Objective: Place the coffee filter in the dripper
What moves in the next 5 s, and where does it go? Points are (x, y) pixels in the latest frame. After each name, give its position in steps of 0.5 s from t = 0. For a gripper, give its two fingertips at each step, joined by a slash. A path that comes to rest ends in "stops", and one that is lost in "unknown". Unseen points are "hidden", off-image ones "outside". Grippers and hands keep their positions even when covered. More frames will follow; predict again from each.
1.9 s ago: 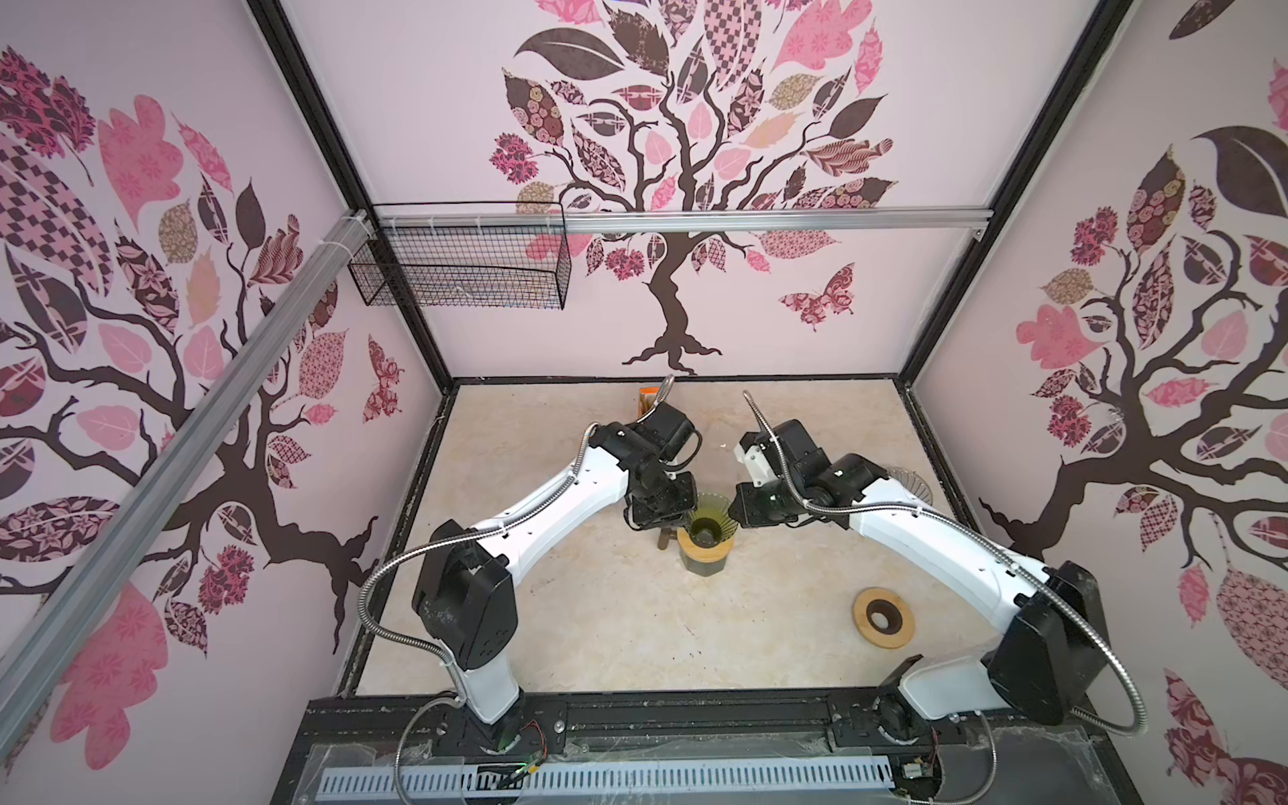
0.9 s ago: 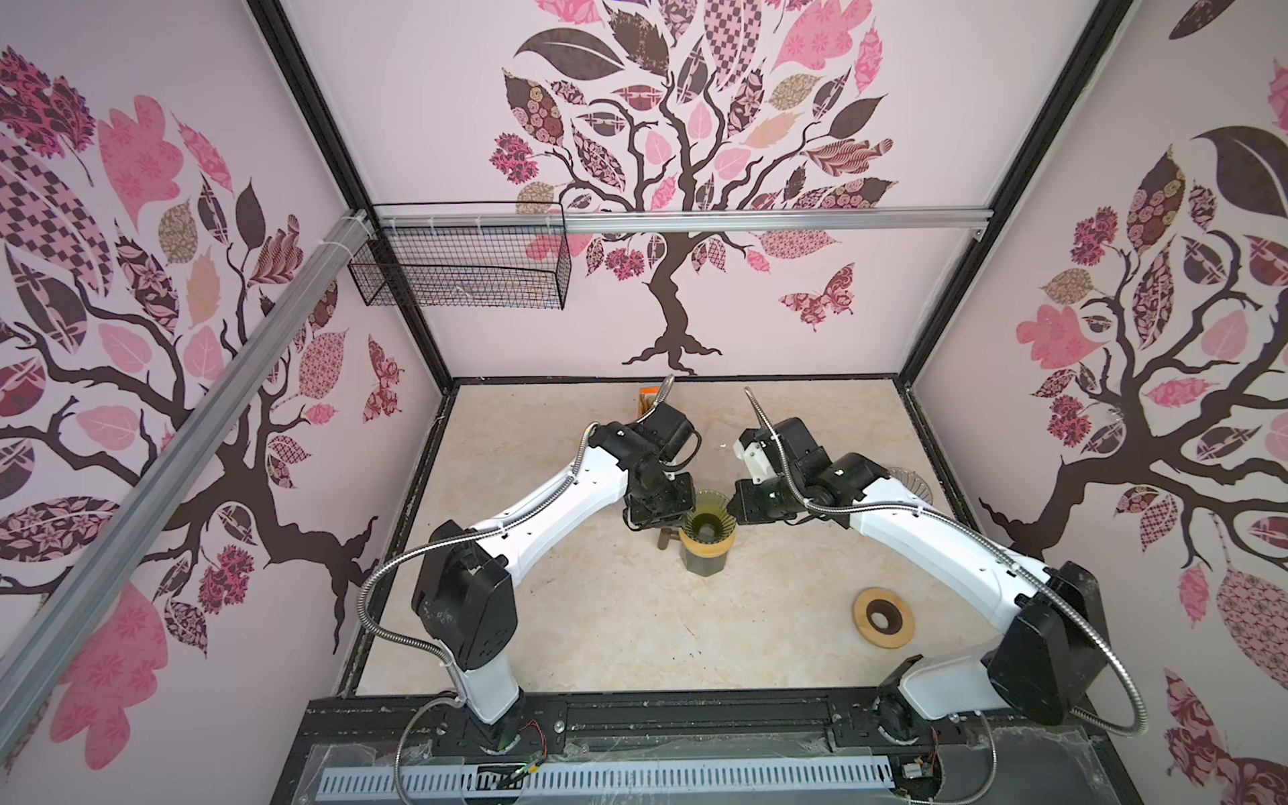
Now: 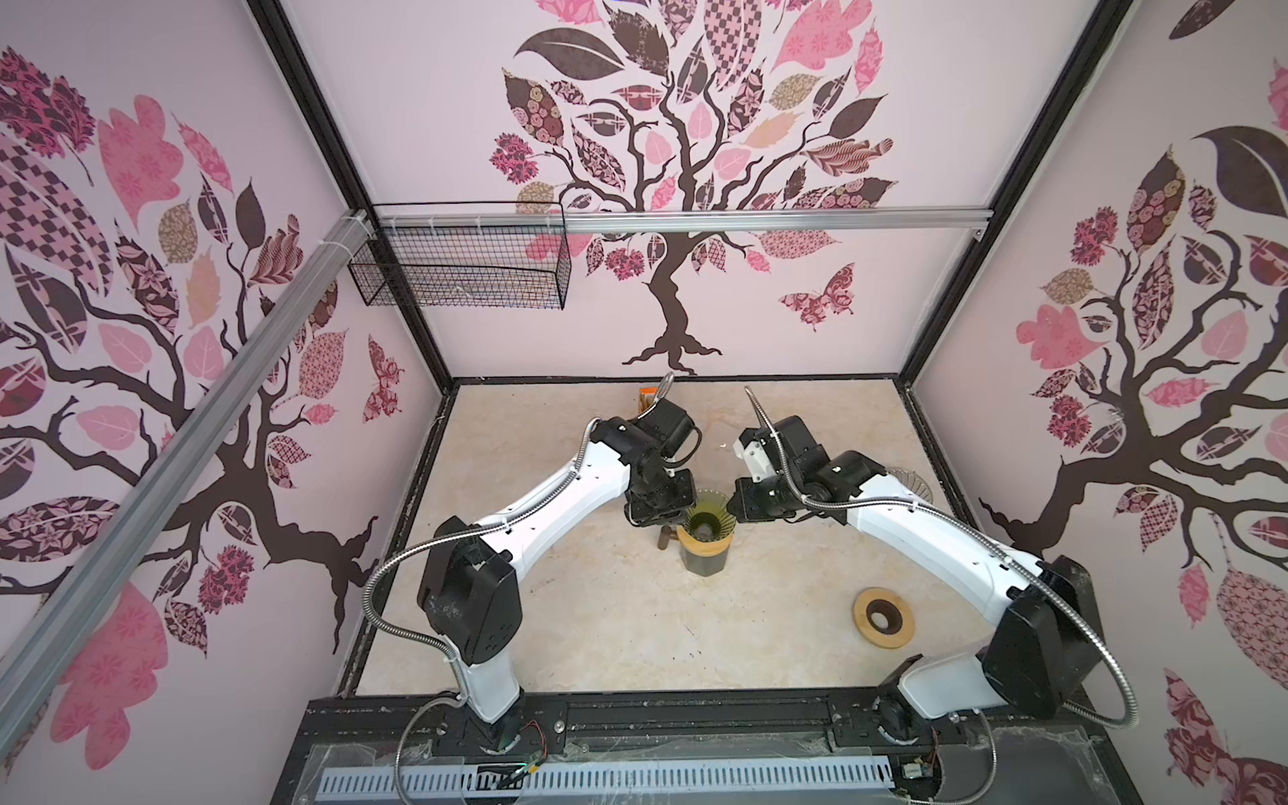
green dripper with wooden collar: (706, 525) (705, 525) (694, 527) (681, 528) (670, 529) stops
glass carafe with handle: (702, 551) (702, 551) (691, 552) (677, 553) (666, 553) stops
left gripper: (690, 517)/(682, 523) (689, 517)/(681, 523) (677, 518)/(669, 525) (663, 520)/(655, 527) (653, 521)/(645, 529) (656, 521)/(648, 529) (656, 521)/(648, 529) (654, 515)/(646, 523) (650, 499)/(642, 509) (655, 467)/(644, 474) (659, 436)/(647, 439)
right gripper: (727, 505)/(732, 517) (725, 505)/(732, 517) (713, 506)/(721, 517) (698, 507)/(706, 517) (687, 507)/(695, 518) (690, 507)/(698, 519) (690, 507)/(698, 519) (688, 507)/(696, 519) (694, 495)/(702, 507) (711, 501)/(726, 520) (728, 507)/(749, 532)

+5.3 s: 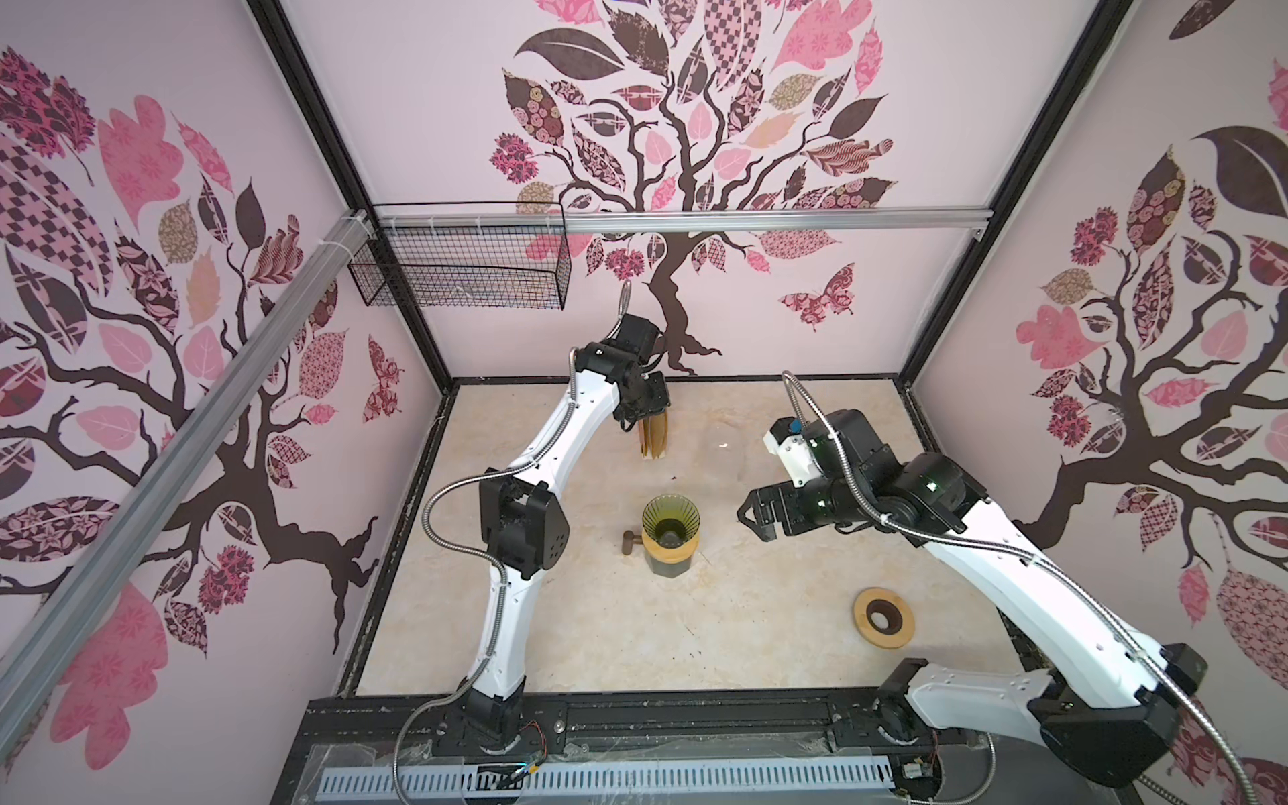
right gripper: (739, 511)/(763, 539) (735, 527)/(759, 551) (731, 531)/(755, 553) (731, 531)/(753, 553) (728, 532)/(752, 554) (726, 533)/(748, 555) stops

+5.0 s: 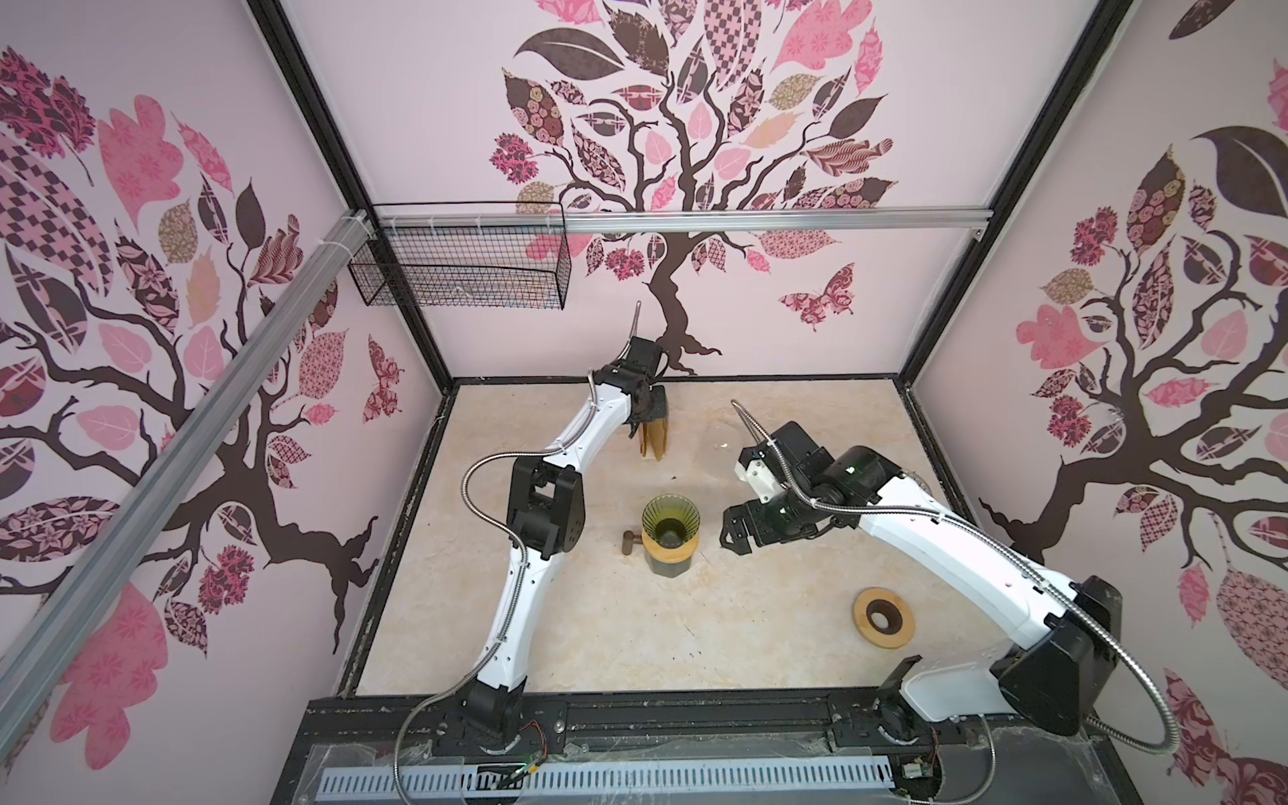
brown paper coffee filter: (656, 429) (656, 425) (652, 420) (648, 412) (654, 461) (669, 498) (675, 510) stops
left gripper: (656, 423)/(652, 425) (652, 411)/(648, 413) (645, 404)/(642, 407) (637, 394)/(635, 398) (636, 437)/(634, 443) (650, 470)/(648, 476) (658, 483)/(656, 489) (660, 492)/(658, 498) stops
right gripper: (721, 531)/(741, 553) (718, 529)/(739, 551) (722, 515)/(743, 539) (728, 490)/(750, 518) (727, 473)/(755, 504) (708, 482)/(737, 512) (693, 496)/(718, 523) (684, 505)/(705, 528) (680, 508)/(700, 529) stops

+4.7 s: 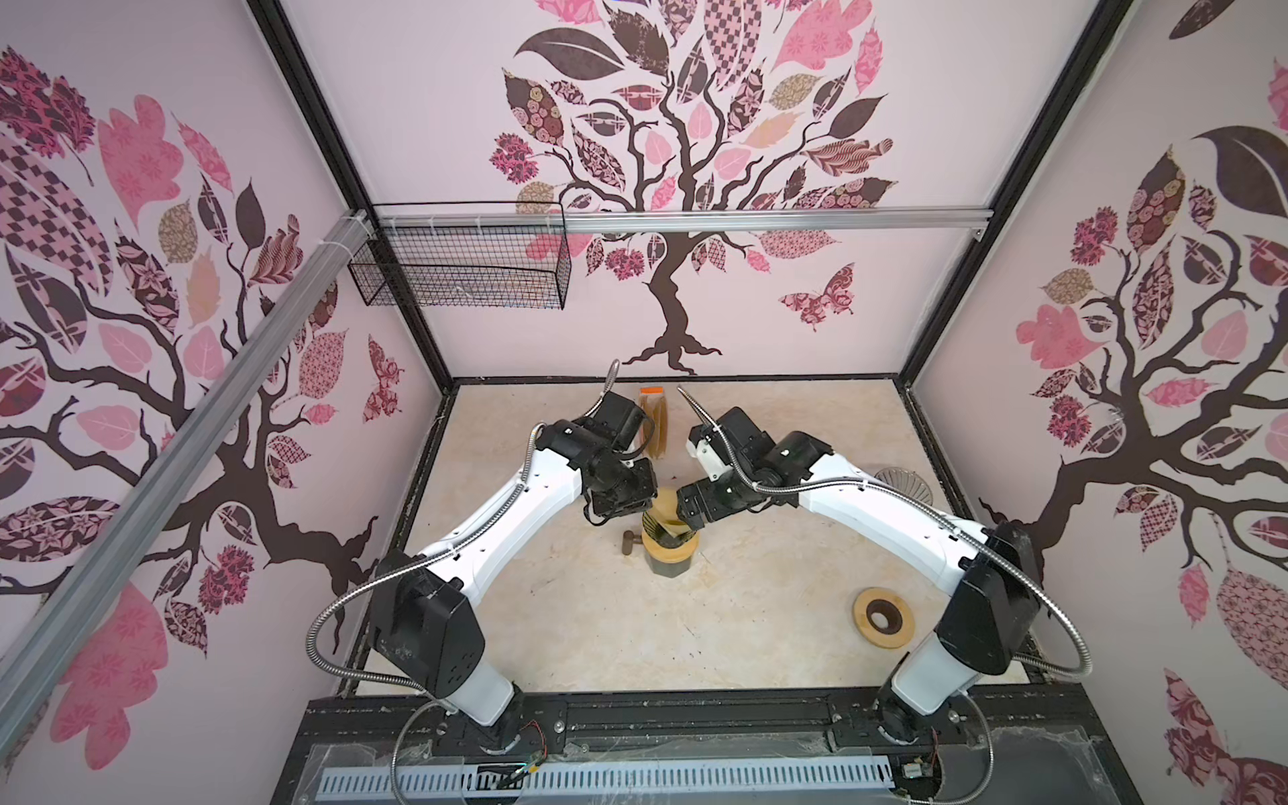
left gripper: (658, 499)/(654, 505) (663, 499)/(657, 507) (667, 510)/(658, 518) (665, 522)/(654, 529) (662, 530)/(652, 535) (663, 531)/(653, 535) (663, 526)/(653, 531) stops

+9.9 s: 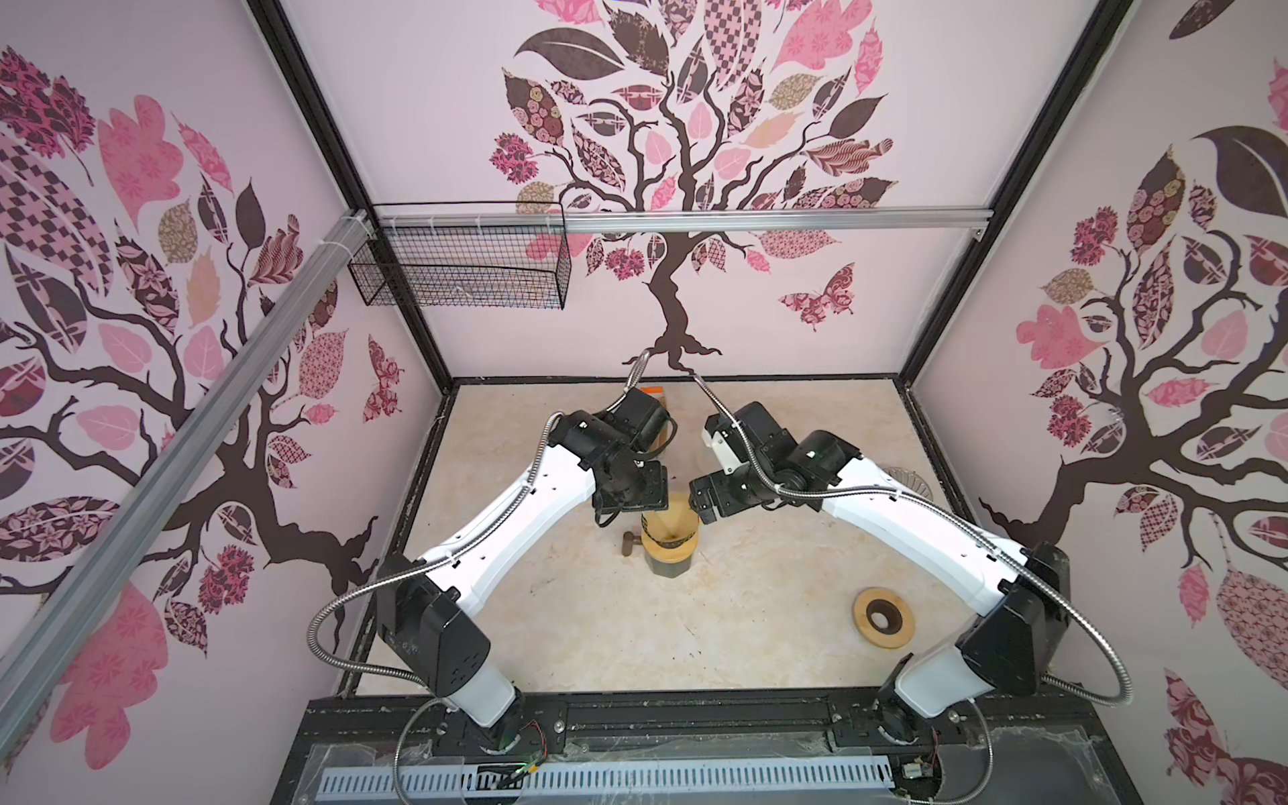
left gripper: (666, 497)/(660, 509) (644, 470)/(644, 489) (634, 463)/(634, 487) (638, 487)/(636, 512) (644, 514)/(643, 540) (648, 524)/(644, 550) (648, 524)/(643, 551) (648, 525)/(642, 553) (646, 529)/(639, 557) (642, 536)/(633, 565) (640, 542)/(630, 572)
right gripper: (690, 497)/(706, 523) (706, 502)/(723, 528) (732, 510)/(749, 536) (784, 522)/(793, 545) (842, 535)/(838, 555) (857, 545)/(852, 563) (847, 549)/(843, 568) (837, 554)/(835, 572) (830, 538)/(826, 556) (840, 535)/(836, 553) (844, 550)/(839, 568)

